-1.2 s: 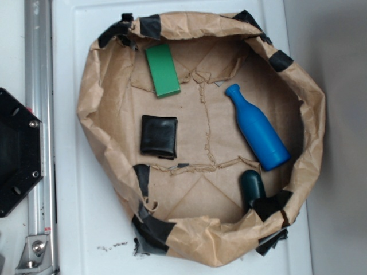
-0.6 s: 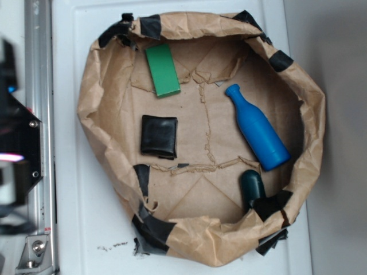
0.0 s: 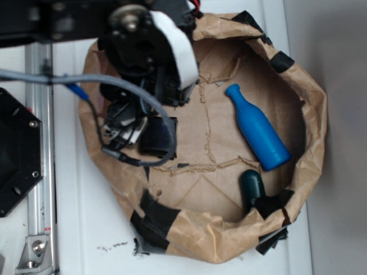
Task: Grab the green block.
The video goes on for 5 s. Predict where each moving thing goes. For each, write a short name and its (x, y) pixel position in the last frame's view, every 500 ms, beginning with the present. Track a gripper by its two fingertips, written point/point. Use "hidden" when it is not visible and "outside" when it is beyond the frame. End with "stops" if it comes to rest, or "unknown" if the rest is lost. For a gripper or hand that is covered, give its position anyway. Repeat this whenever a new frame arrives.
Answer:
green block: hidden hidden (163, 70) hidden hidden (163, 70) (163, 70) hidden hidden hidden (175, 106)
gripper: (179, 86)/(139, 124) (185, 77)/(144, 111) (185, 62)/(144, 96) (190, 65)/(148, 100) (191, 79)/(149, 115) (168, 58)/(129, 92) (167, 62)/(132, 91) (180, 65)/(146, 90) (177, 68)/(149, 88) (175, 77)/(153, 97) (186, 93)/(171, 121)

